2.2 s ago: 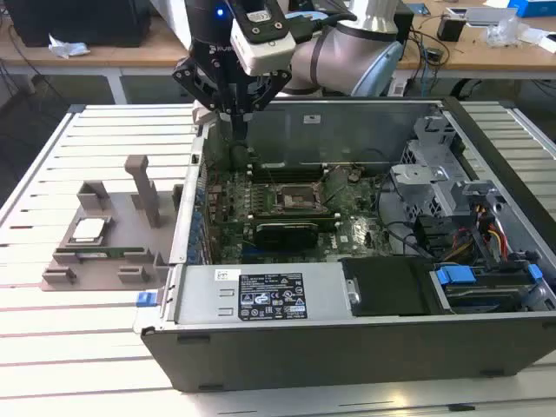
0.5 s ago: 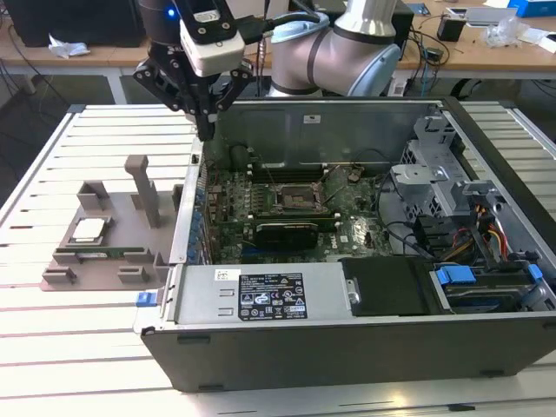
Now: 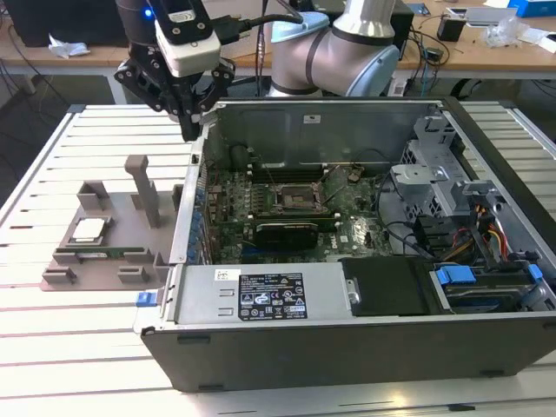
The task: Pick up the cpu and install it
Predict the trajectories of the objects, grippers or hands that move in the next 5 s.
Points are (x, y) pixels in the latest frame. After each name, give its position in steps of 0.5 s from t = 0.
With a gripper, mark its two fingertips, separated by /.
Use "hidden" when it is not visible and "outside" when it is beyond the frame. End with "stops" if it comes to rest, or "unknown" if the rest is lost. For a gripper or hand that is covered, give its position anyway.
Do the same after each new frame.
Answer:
gripper: (196, 138)/(195, 138) (187, 138)/(187, 138) (180, 138)/(179, 138) (174, 138)/(173, 138) (167, 138)/(166, 138) (158, 138)/(158, 138) (148, 138)/(148, 138) (137, 138)/(136, 138) (126, 139)/(125, 139) (115, 139)/(115, 139) (108, 139)/(107, 139)

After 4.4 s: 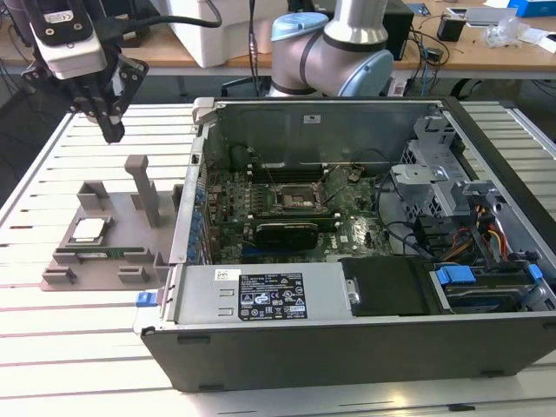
gripper: (117, 139)/(116, 139) (110, 139)/(109, 139) (100, 139)/(100, 139) (96, 139)/(95, 139) (89, 139)/(89, 139) (84, 139)/(84, 139) (78, 139)/(78, 139) (72, 139)/(71, 139) (64, 140)/(63, 140) (55, 140)/(55, 140) (42, 140)/(42, 140)

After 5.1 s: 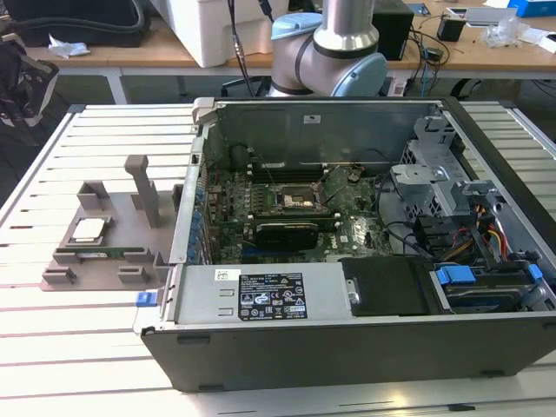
gripper: (39, 140)/(39, 140) (28, 140)/(28, 140) (20, 140)/(20, 140) (14, 140)/(14, 140) (14, 140)/(14, 140) (14, 140)/(13, 140) (20, 141)/(7, 140) (35, 138)/outside (32, 142)/outside (34, 144)/outside (38, 151)/outside

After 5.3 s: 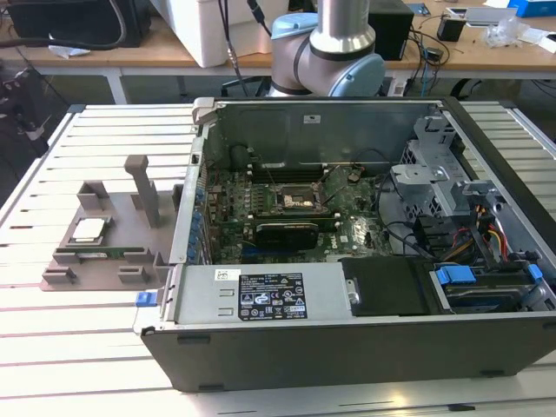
gripper: (40, 154)/outside (43, 160)/outside (47, 166)/(3, 165) (49, 171)/(6, 170) (52, 175)/(9, 175) (55, 181)/(13, 180) (57, 185)/(16, 184) (61, 191)/(20, 190) (63, 195)/(23, 194) (66, 199)/(26, 198) (67, 202)/(28, 202)

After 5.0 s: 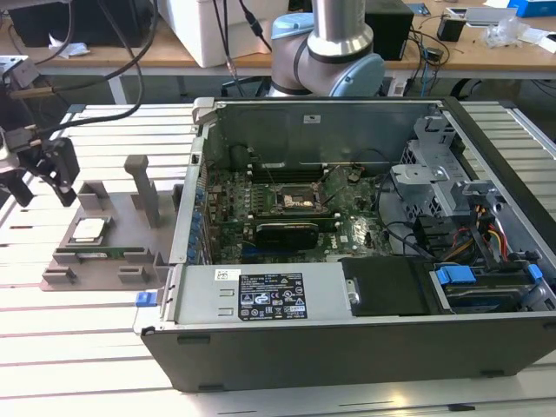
gripper: (67, 202)/(28, 202) (69, 206)/(30, 205) (71, 209)/(32, 208) (73, 213)/(35, 212) (75, 216)/(37, 215) (77, 219)/(39, 219) (79, 222)/(42, 221) (80, 225)/(43, 224) (82, 228)/(45, 227) (83, 230)/(47, 229) (85, 233)/(49, 232)

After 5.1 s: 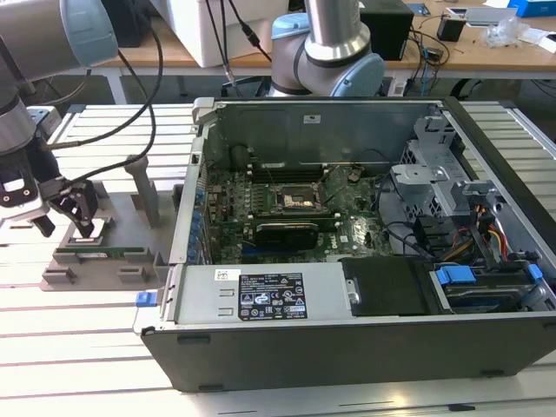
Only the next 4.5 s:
gripper: (85, 233)/(49, 233) (86, 235)/(51, 235) (88, 238)/(53, 238) (90, 240)/(55, 240) (92, 243)/(58, 242) (94, 240)/(60, 240) (92, 238)/(57, 237) (99, 234)/(64, 234) (102, 229)/(68, 229) (104, 228)/(70, 228)

